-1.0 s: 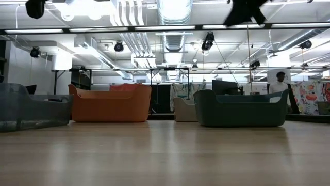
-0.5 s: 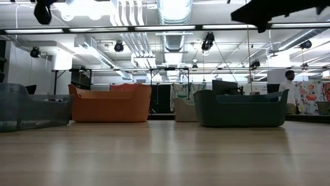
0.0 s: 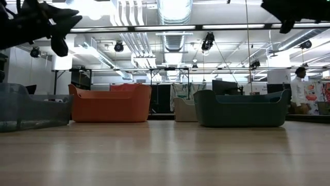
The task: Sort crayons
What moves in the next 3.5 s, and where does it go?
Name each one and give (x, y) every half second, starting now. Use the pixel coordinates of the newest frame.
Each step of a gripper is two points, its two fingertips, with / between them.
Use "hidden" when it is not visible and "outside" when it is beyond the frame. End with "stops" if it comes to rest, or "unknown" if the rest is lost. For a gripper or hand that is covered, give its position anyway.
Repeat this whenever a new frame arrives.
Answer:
robot's left gripper: (82, 16)/(80, 13) (89, 54)/(88, 53) (91, 75)/(90, 74) (91, 83)/(90, 81) stops
robot's right gripper: (251, 11)/(250, 15) (249, 48)/(248, 49) (249, 59)/(248, 61) stops

